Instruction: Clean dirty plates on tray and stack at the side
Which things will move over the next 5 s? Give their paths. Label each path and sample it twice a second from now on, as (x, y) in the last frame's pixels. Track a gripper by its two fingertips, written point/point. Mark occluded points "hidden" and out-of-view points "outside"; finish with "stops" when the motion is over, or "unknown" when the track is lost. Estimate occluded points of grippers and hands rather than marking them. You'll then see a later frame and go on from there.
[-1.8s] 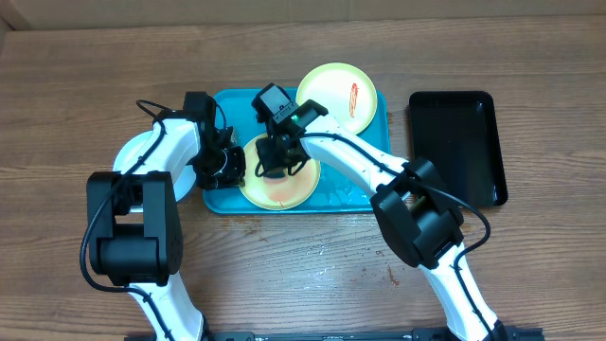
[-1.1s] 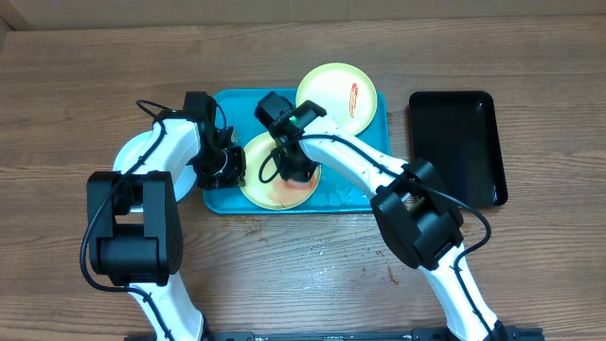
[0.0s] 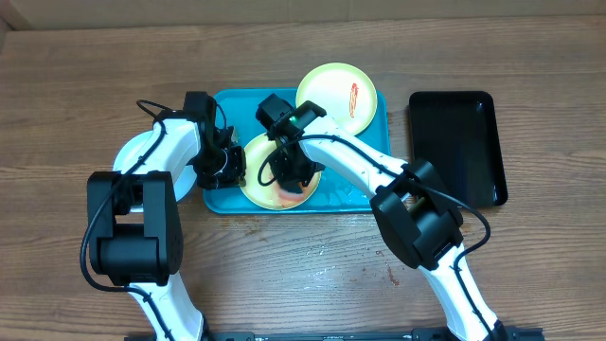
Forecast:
yellow plate: (279, 170) (279, 170) (279, 170) (275, 170) (257, 163) (235, 150) (233, 130) (236, 92) (247, 101) (233, 138) (162, 157)
pink and green sponge: (291, 184) (289, 158) (278, 176) (290, 145) (329, 111) (372, 87) (375, 90) (377, 93) (378, 95) stops
robot's left gripper: (243, 184)/(243, 184) (243, 184)/(243, 184) (243, 184)/(243, 184) (242, 185)/(242, 184) (215, 172)/(215, 172) (187, 157)/(187, 157) (194, 134)/(194, 134) (205, 99)/(205, 99) (213, 106)/(214, 106) (209, 158)/(209, 158) (107, 182)/(108, 182)
robot's right gripper: (296, 179)/(296, 179) (283, 148)/(283, 148) (283, 181)/(283, 181) (303, 156)/(303, 156) (331, 87)/(331, 87) (380, 81)/(380, 81) (381, 84)/(381, 84) (382, 86)/(382, 86) (383, 88)/(383, 88) stops

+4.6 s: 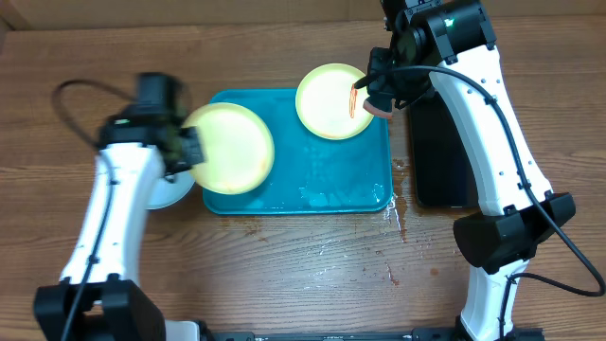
yellow plate: (228, 149) (138, 160) (151, 171) stops
yellow plate: (336, 100) (336, 100) (336, 100) (336, 100) (336, 100) (336, 100) (321, 110) (301, 123) (287, 139) (296, 153) (301, 158)
pink and green sponge: (379, 98) (379, 99) (380, 100) (380, 100) (379, 99) (380, 101) (379, 102) (378, 102) (361, 113) (330, 145) (323, 161)
robot's left gripper: (181, 160)/(182, 159) (109, 192)/(109, 192) (109, 211)/(124, 191) (120, 194)/(138, 175) (205, 109)/(239, 103) (278, 89)/(309, 91) (289, 108)/(304, 108) (285, 116)/(285, 116) (248, 146)/(248, 146) (257, 162)/(257, 162) (265, 166)/(265, 166)
robot's right gripper: (384, 92)/(384, 92) (385, 93)/(385, 93) (385, 95)/(385, 95) (385, 93)/(385, 93) (384, 92)/(385, 92) (386, 96)/(386, 96) (386, 98)/(387, 98) (386, 98)/(387, 98) (359, 112)/(359, 112) (329, 150)/(329, 150) (326, 162)/(326, 162)

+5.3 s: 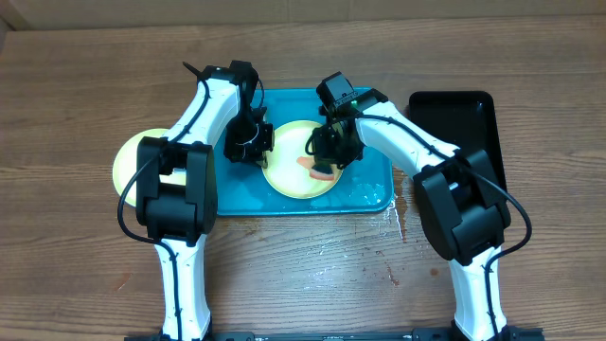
yellow plate: (302, 159) (303, 160) (304, 161) (306, 161) (308, 161) (314, 156) (313, 158) (312, 162) (311, 167) (312, 162) (312, 161)
pink and green sponge: (319, 166) (301, 170) (300, 174) (300, 178) (304, 178) (326, 164) (322, 153) (315, 158) (318, 172) (330, 155) (306, 165)
robot's right gripper: (322, 161)/(322, 161) (300, 168)/(300, 168) (339, 144)/(339, 144) (309, 156)/(309, 156) (310, 179)/(311, 179) (333, 159)/(333, 159) (335, 139)/(335, 139) (303, 163)/(303, 163) (329, 170)/(329, 170) (335, 145)/(335, 145) (295, 173)/(295, 173)

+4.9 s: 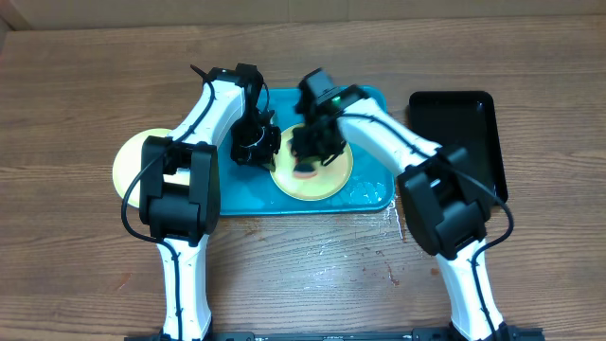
yellow plate: (312, 161) (312, 161) (313, 161) (295, 155) (246, 127) (246, 100) (255, 114) (264, 127) (203, 124) (149, 153) (149, 165)
pink and green sponge: (304, 162) (314, 179) (341, 137) (332, 92) (372, 78) (375, 81) stops
robot's left gripper: (272, 169)/(272, 169) (273, 168)/(273, 168) (274, 167)/(274, 167) (255, 153)/(255, 153) (204, 126)/(204, 126) (210, 104)/(210, 104) (207, 93)/(207, 93) (227, 125)/(227, 125) (165, 135)/(165, 135) (113, 192)/(113, 192) (116, 207)/(130, 188)
robot's right gripper: (299, 163)/(299, 163) (323, 175)/(323, 175) (342, 134)/(342, 134) (336, 90)/(336, 90) (372, 79)/(372, 79) (378, 82)/(378, 82) stops

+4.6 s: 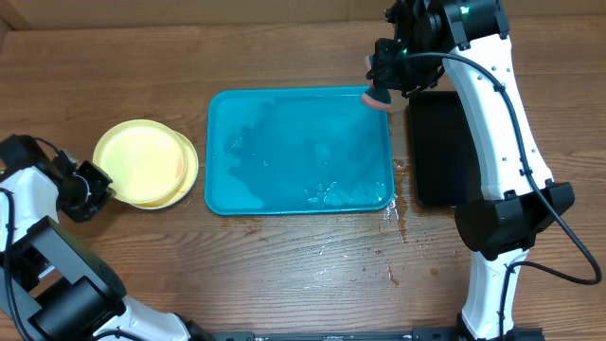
yellow plate: (139, 161) (151, 166) stops
pink and green sponge: (377, 83) (378, 84) (415, 84) (454, 114) (459, 148) stops
robot's left gripper: (115, 194)/(115, 194) (119, 206)/(135, 185) (129, 157)/(159, 137) (187, 124)/(231, 119) (193, 119)/(239, 117) stops
robot's right gripper: (379, 85)/(379, 85) (379, 85)/(379, 85) (413, 86)/(413, 86) (461, 116)/(461, 116) (458, 152)/(461, 152) (436, 130)/(478, 128) (427, 85)/(478, 78) (462, 98)/(524, 92) (481, 67)/(551, 61) (463, 141)/(528, 127) (426, 189)/(478, 172)

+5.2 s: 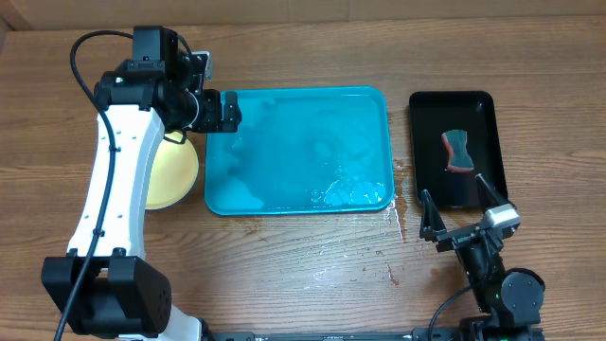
robot's left gripper: (193, 119)/(238, 117) (193, 119)/(238, 117) (192, 119)/(238, 117) (177, 86)/(229, 89) (173, 151)/(227, 158) (177, 183)/(229, 188) (174, 195)/(225, 199) stops
robot's right gripper: (423, 192)/(474, 176) (421, 200)/(469, 187) stops

